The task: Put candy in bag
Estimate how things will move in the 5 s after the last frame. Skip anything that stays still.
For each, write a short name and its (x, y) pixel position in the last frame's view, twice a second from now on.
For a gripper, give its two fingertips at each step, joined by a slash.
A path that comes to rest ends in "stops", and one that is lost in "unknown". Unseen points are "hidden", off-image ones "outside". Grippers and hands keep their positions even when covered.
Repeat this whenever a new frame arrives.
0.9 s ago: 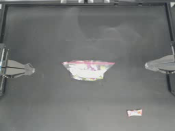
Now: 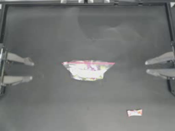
left gripper: (34, 65)/(32, 78) (35, 61)/(33, 82) (36, 60)/(34, 81) (36, 60)/(35, 80) (37, 60)/(36, 80) (37, 61)/(36, 81) (38, 62)/(37, 81) stops
right gripper: (145, 63)/(147, 71) (143, 56)/(146, 78) (133, 45)/(134, 67) (109, 43)/(111, 65) (91, 43)/(93, 64) (77, 47)/(80, 67) (68, 49)/(71, 68) (66, 51)/(69, 68) (64, 52)/(67, 68) (63, 52)/(66, 68) (62, 53)/(65, 68)

